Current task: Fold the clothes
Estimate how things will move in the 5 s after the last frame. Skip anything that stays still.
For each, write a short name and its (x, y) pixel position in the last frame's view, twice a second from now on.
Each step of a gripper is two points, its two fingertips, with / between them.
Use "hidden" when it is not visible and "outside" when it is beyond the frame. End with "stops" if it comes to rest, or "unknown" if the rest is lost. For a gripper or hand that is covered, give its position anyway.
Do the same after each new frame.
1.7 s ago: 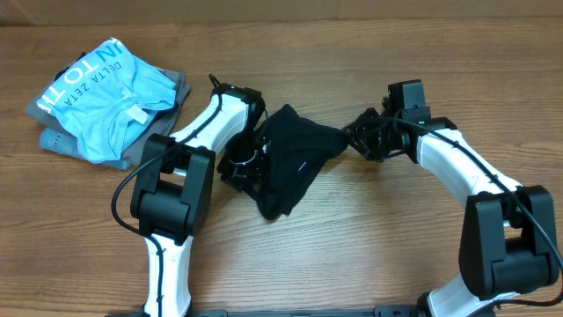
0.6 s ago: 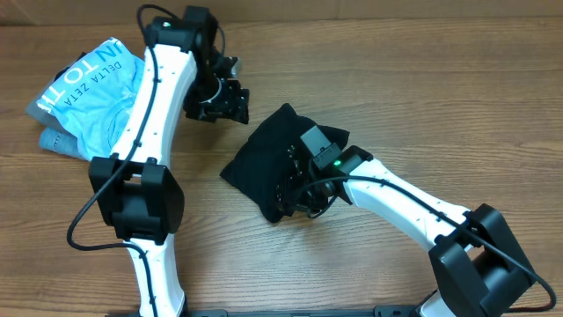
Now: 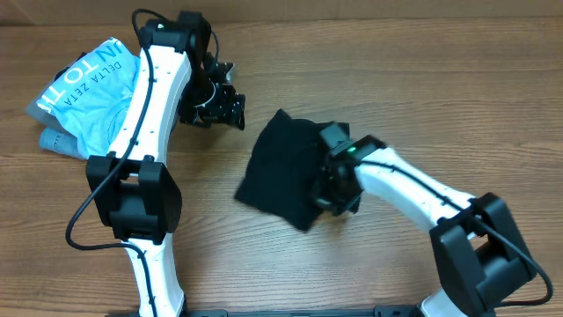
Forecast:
black garment: (292, 167) (293, 168) (295, 169) (295, 170) (293, 168) (291, 166) (286, 166) (276, 169) (275, 169) (280, 167) (298, 162)
robot's left gripper: (211, 128)/(244, 128) (233, 150)/(256, 149) (252, 122)/(272, 124) (275, 116)/(278, 117) (225, 121)/(243, 121) (243, 132)/(249, 132) (266, 193)/(271, 192) (230, 135)/(252, 134) (220, 136)/(248, 136) (234, 142)/(240, 142) (225, 165)/(239, 165)
robot's right gripper: (320, 208)/(323, 209) (323, 193)/(337, 197) (317, 221)/(320, 222) (327, 224)/(327, 224) (331, 225)/(343, 226) (304, 179)/(305, 179) (306, 202)/(306, 202) (304, 194)/(305, 194) (283, 191)/(283, 191) (293, 206)/(294, 207) (352, 162)/(353, 163)

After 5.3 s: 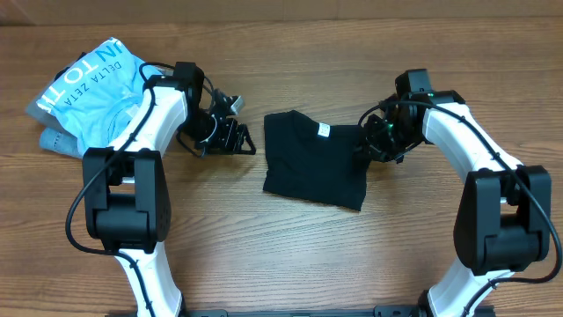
black garment: (316, 160) (316, 160) (318, 163) (276, 121) (189, 55) (149, 65) (108, 75) (111, 80) (109, 82) (104, 82) (101, 82)
robot's left gripper: (236, 153)/(255, 152) (265, 167)/(291, 162) (301, 169)/(309, 165) (273, 147)/(275, 146) (144, 51)/(145, 50) (85, 111)/(97, 92) (7, 106)/(35, 74) (94, 86)/(96, 85) (85, 95)/(95, 89) (56, 103)/(124, 101) (65, 158)/(137, 157)
robot's right gripper: (353, 151)/(358, 154) (334, 178)/(338, 181) (335, 179)/(338, 182) (343, 180)/(345, 181) (347, 166)/(348, 167) (348, 169)/(349, 169) (347, 166)/(348, 166) (347, 167)/(348, 167) (350, 176)/(351, 176) (368, 138)/(375, 138) (388, 169)/(429, 158)

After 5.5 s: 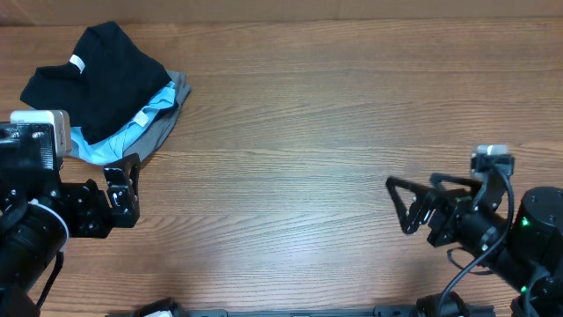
robot's left gripper: (65, 157)/(137, 156) (66, 157)/(138, 156) (66, 157)/(138, 156) (66, 157)/(138, 156) (66, 157)/(138, 156) (95, 104)/(169, 126) (150, 153)/(207, 175) (163, 185)/(213, 201) (171, 182)/(218, 196) stops
robot's right gripper: (391, 180)/(434, 175) (408, 169)/(459, 161) (393, 191)/(437, 185) (391, 189)/(434, 181) stops

